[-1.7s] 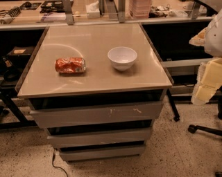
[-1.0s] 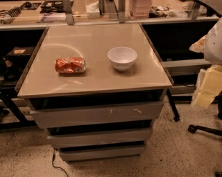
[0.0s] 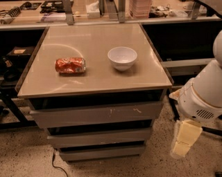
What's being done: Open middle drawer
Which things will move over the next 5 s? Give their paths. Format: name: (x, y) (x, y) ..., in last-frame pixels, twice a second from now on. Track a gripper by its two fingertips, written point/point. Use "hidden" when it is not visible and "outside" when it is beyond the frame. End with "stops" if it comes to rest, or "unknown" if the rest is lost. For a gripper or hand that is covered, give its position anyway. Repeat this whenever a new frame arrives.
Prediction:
robot gripper: (170, 96)/(176, 157) (167, 104)/(172, 165) (156, 120)/(158, 173) (143, 135)/(142, 176) (140, 137)/(137, 176) (133, 137)/(125, 176) (127, 136)/(118, 175) (124, 135)/(114, 172) (123, 133)/(113, 167) (122, 131)/(114, 163) (122, 129)/(114, 159)

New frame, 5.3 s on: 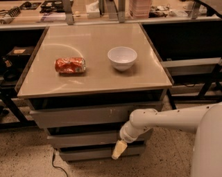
gray wooden drawer: (100, 135) (100, 135) (100, 137) (100, 139) (101, 143) (101, 143) (101, 143) (101, 143) (101, 143) (101, 145) (101, 148)
robot gripper: (122, 129)/(114, 158) (121, 131)/(114, 161) (120, 136)/(114, 166) (121, 139)/(115, 169) (124, 143)/(117, 173) (128, 144)/(121, 176) (131, 144)/(122, 176) (129, 141)/(121, 175) (127, 144)/(119, 176) (128, 147)/(121, 176) (131, 151)/(124, 176)

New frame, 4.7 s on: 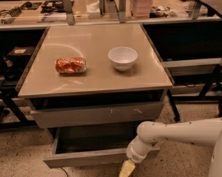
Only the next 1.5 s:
gray wooden drawer: (101, 146) (102, 149) (102, 152) (102, 156)
robot gripper: (129, 148)/(121, 176) (133, 153)/(126, 176) (138, 160)/(131, 176) (143, 168)/(137, 176)

